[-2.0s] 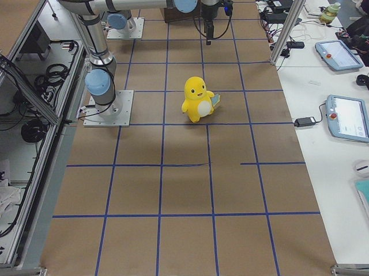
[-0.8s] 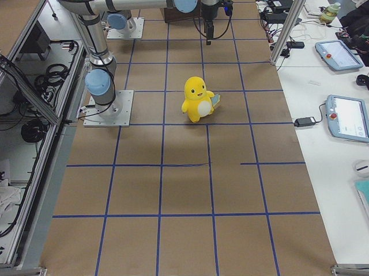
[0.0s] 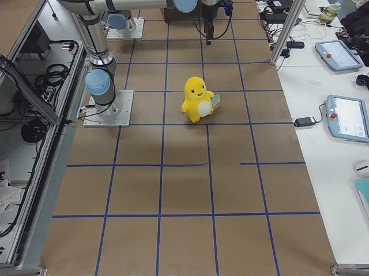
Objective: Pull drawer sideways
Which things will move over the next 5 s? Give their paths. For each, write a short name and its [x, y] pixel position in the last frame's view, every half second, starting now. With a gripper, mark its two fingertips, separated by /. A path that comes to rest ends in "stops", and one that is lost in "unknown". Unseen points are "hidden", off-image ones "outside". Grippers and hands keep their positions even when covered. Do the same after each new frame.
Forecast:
robot's left gripper: outside outside outside/[203, 2] outside/[204, 10] outside/[202, 11] outside/[200, 9] outside/[200, 6] outside/[199, 4] outside/[197, 5] stops

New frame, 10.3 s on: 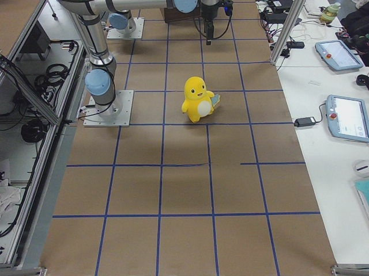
robot's left gripper: outside outside outside outside/[193, 0] outside/[194, 1] [193, 0]/[194, 3] [195, 1]/[196, 4] [196, 2]/[196, 4] [196, 3]/[197, 6] [196, 5]/[197, 7] [197, 7]/[198, 9]

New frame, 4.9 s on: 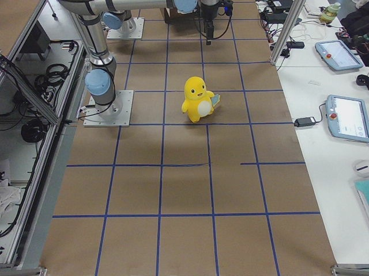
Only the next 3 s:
robot's left gripper: [197, 6]/[198, 9] [197, 8]/[198, 10] [198, 8]/[199, 12] [198, 1]/[202, 14] outside/[207, 10] outside outside

